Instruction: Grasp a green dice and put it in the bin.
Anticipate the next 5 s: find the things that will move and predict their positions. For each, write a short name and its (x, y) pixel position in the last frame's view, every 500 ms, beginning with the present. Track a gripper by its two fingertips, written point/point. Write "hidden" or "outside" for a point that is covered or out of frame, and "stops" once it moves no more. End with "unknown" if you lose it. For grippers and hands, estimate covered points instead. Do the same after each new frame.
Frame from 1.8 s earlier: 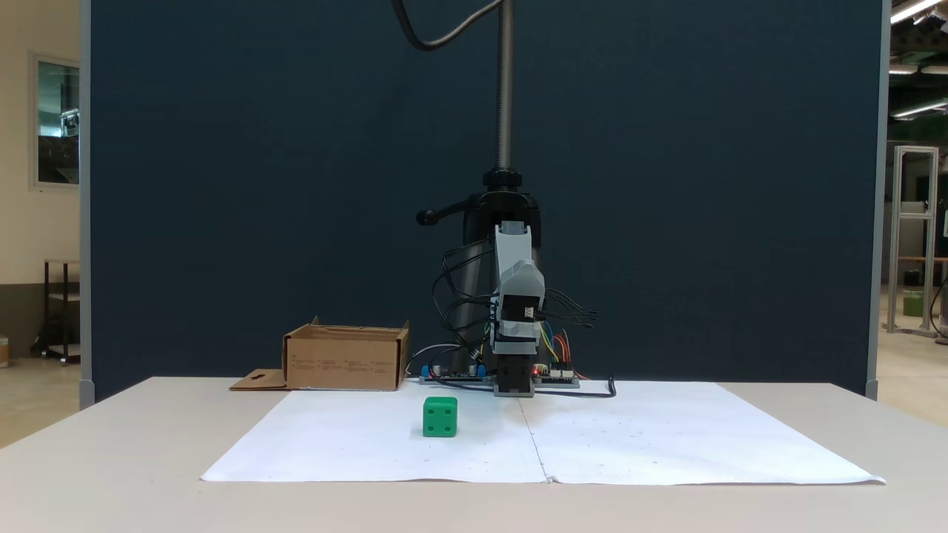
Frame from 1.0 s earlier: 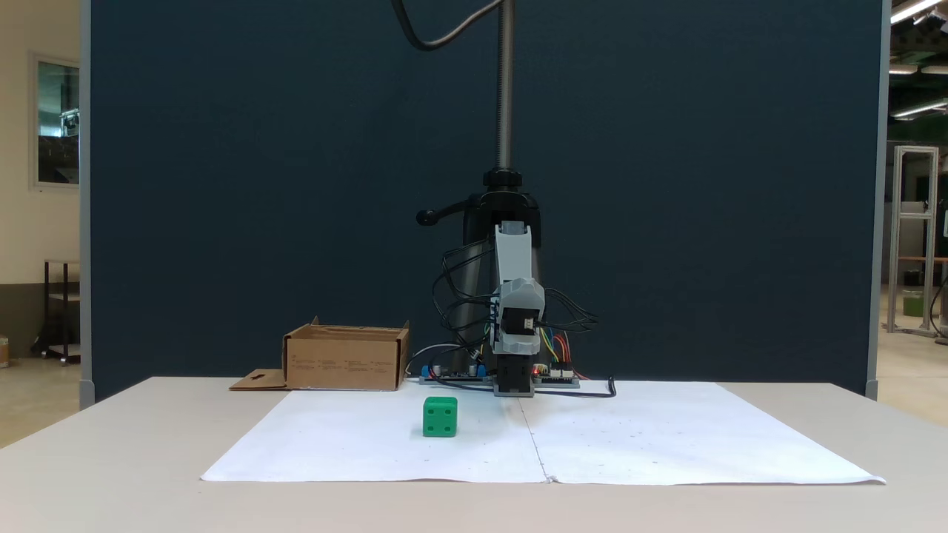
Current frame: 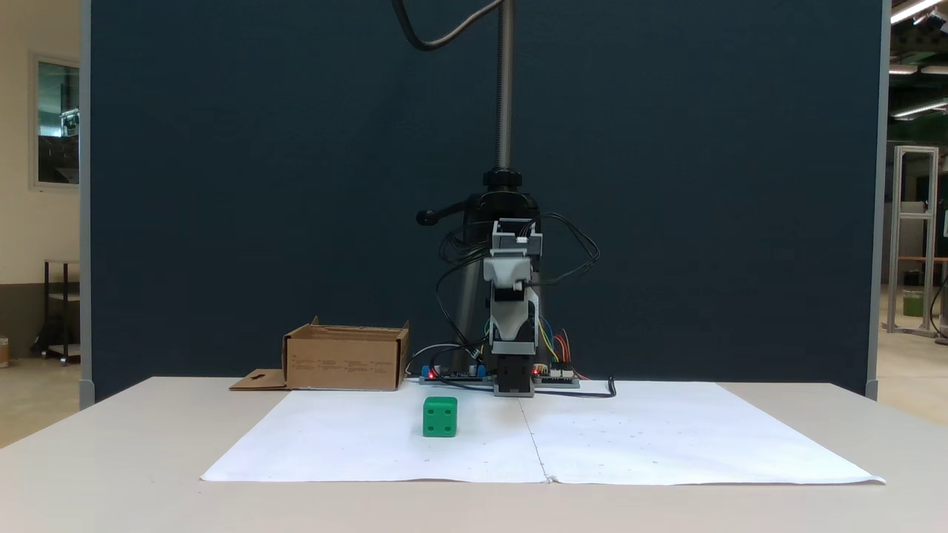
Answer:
gripper: (511, 191)/(511, 243) (424, 263)/(444, 297) (390, 315)/(432, 331) (388, 326)/(431, 343) (397, 344)/(437, 360) (394, 364)/(433, 381) (373, 402)/(416, 412) (373, 408)/(416, 421) (373, 425)/(416, 434) (360, 431)/(405, 440) (379, 439)/(401, 444)

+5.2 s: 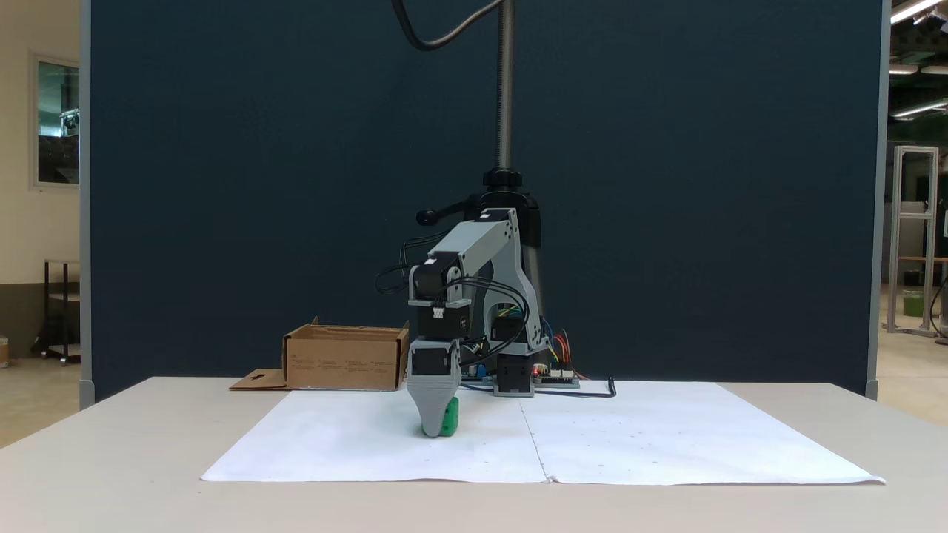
green dice: (440, 416) (366, 289) hidden hidden hidden hidden hidden hidden hidden hidden hidden
gripper: (375, 433)/(398, 439) (294, 217)/(307, 239) (275, 234)/(281, 251) (291, 298)/(300, 311) (279, 293)/(294, 315) (258, 166)/(264, 201) (362, 130)/(371, 184) (511, 191)/(513, 245) (525, 213)/(528, 265) (525, 246)/(528, 295) (530, 227)/(536, 270)

